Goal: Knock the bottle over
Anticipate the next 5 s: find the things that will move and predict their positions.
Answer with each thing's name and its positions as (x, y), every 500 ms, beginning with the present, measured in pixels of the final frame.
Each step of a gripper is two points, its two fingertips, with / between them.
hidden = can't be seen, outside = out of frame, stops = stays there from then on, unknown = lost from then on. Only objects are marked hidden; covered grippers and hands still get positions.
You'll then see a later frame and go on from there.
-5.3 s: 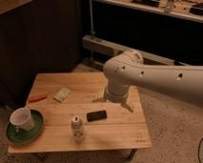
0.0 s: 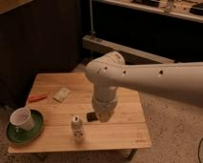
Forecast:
robot's right gripper: (102, 119)/(105, 118) (102, 124)/(104, 124) (102, 128)/(104, 127) (100, 131)/(102, 130) (100, 128)/(101, 128) (100, 126)/(102, 126) (99, 127)/(100, 127) (98, 127)/(99, 126) (95, 127)/(97, 126) stops

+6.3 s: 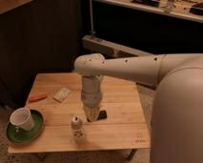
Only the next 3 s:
small white-capped bottle: (78, 129) (77, 130) (77, 130) (77, 130) (76, 130) (75, 132) (72, 134)
robot's right gripper: (91, 119)/(93, 119) (88, 121)/(90, 121) (84, 125)/(86, 124) (76, 130)/(79, 128) (79, 122)/(81, 121) (78, 124)/(79, 123) (75, 128)/(76, 127)

